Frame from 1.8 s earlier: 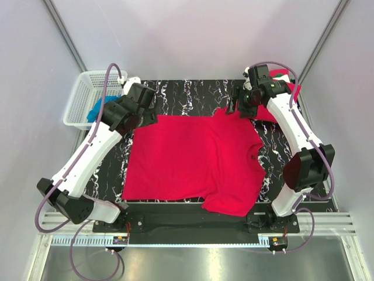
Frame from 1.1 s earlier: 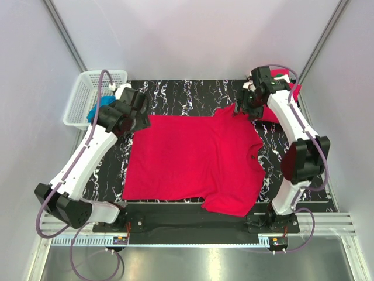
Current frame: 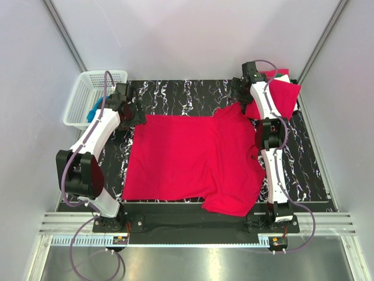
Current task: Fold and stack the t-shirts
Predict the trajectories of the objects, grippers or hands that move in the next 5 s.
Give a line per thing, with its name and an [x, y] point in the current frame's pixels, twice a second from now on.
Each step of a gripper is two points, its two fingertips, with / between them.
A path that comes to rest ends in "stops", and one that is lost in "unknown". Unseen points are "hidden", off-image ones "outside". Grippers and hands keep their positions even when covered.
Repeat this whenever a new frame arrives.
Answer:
robot's left gripper: [129, 128]/[143, 123] [130, 129]/[144, 126] [129, 129]/[143, 125] [129, 119]/[142, 115] [134, 117]/[146, 114] [133, 115]/[143, 111] [132, 115]/[143, 111] [134, 116]/[144, 112] [135, 118]/[143, 115] stops

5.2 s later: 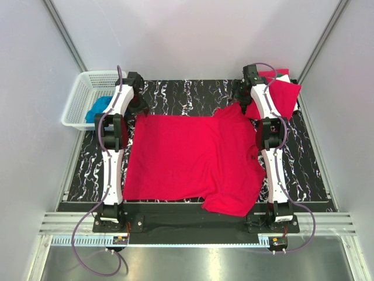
robot's left gripper: [135, 120]/[144, 116] [136, 119]/[144, 114] [136, 118]/[144, 113] [134, 119]/[142, 116] [134, 119]/[140, 116] [135, 118]/[140, 116] [135, 118]/[139, 116] [136, 116]/[136, 116] [136, 115]/[136, 115] [139, 118]/[139, 118] [137, 113]/[137, 113]
robot's right gripper: [229, 102]/[239, 105] [229, 102]/[239, 105] [229, 103]/[239, 105] [229, 103]/[239, 106] [228, 103]/[238, 106] [229, 104]/[237, 106] [231, 106]/[235, 107] [235, 107]/[235, 107] [236, 107]/[236, 107] [238, 103]/[238, 103] [239, 98]/[239, 98]

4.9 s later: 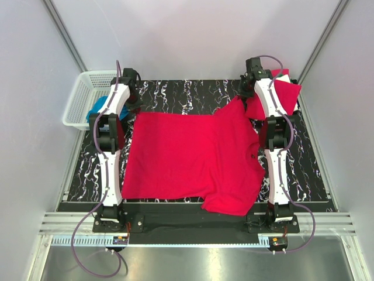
red t-shirt: [195, 157] [195, 156] [195, 155] [195, 153] [194, 148] [193, 147] [193, 150] [193, 153] [193, 156] [193, 160] [193, 161]
robot's left gripper: [137, 113]/[137, 113] [136, 110]/[136, 110] [135, 111]/[135, 111] [134, 108]/[134, 108] [127, 102]/[127, 102] [127, 104]/[127, 104] [129, 108]/[129, 108] [132, 113]/[132, 113] [134, 118]/[134, 118] [134, 121]/[134, 121] [132, 126]/[132, 126]
robot's right gripper: [239, 99]/[239, 99] [240, 97]/[240, 97] [242, 96]/[242, 96] [243, 94]/[243, 94] [246, 88]/[246, 88] [247, 85]/[247, 85] [244, 97]/[244, 97] [245, 97]/[245, 97] [245, 106]/[245, 106] [244, 116]/[244, 116] [244, 119]/[244, 119]

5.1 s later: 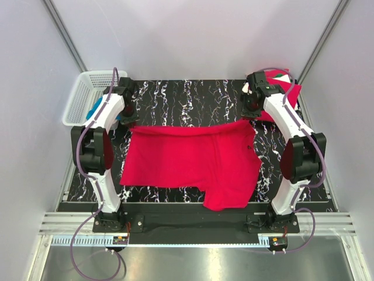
red t-shirt: [193, 162] [193, 163] [193, 163] [193, 161] [193, 158] [193, 154] [193, 151] [193, 156] [193, 163] stops
robot's left gripper: [132, 127]/[132, 127] [131, 131]/[131, 131] [130, 138]/[130, 138] [128, 133]/[128, 133] [128, 120]/[128, 120] [128, 113]/[128, 113] [127, 112]/[127, 112] [128, 124]/[128, 124] [130, 128]/[130, 128] [130, 132]/[130, 132] [131, 135]/[131, 135]
robot's right gripper: [244, 119]/[244, 119] [243, 129]/[243, 129] [244, 133]/[244, 133] [246, 133]/[246, 133] [244, 105]/[244, 105] [246, 92]/[246, 92] [245, 93]/[245, 93] [250, 106]/[250, 106] [247, 121]/[247, 121] [244, 130]/[244, 130] [243, 132]/[243, 132]

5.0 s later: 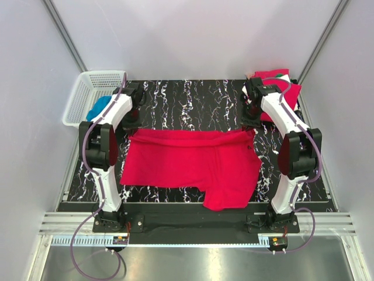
robot's left gripper: [131, 136]/[131, 136] [128, 138]/[133, 138] [126, 138]/[131, 138] [125, 131]/[130, 130] [134, 125]/[138, 124] [142, 125]/[147, 124] [141, 133]/[144, 133] [140, 134]/[140, 134] [137, 137]/[137, 137] [135, 139]/[135, 139] [131, 135]/[131, 135]
robot's right gripper: [243, 132]/[243, 132] [243, 135]/[243, 135] [248, 140]/[250, 141] [250, 133]/[254, 134] [238, 133]/[241, 134] [237, 125]/[240, 126] [240, 131]/[243, 131] [243, 134]/[243, 134] [248, 134]/[248, 134] [249, 134]/[249, 134] [251, 132]/[252, 133]

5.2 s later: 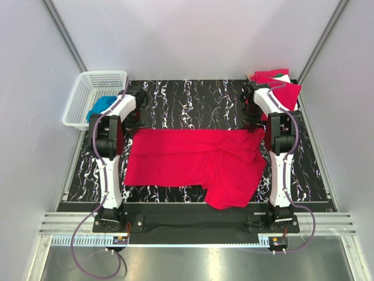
robot's left gripper: [131, 136]/[131, 136] [132, 131]/[133, 131] [135, 128]/[137, 127] [149, 132]/[152, 132] [147, 135]/[150, 135] [147, 137]/[149, 137] [147, 137]/[150, 137] [147, 140]/[149, 139] stops
robot's right gripper: [251, 132]/[252, 132] [251, 127]/[253, 127] [248, 127]/[251, 128] [239, 136]/[242, 137] [232, 138]/[238, 140] [228, 140]/[236, 144] [229, 147]/[236, 150] [225, 134]/[233, 137] [224, 139]/[232, 142] [227, 145]/[232, 147] [228, 143]/[236, 146]

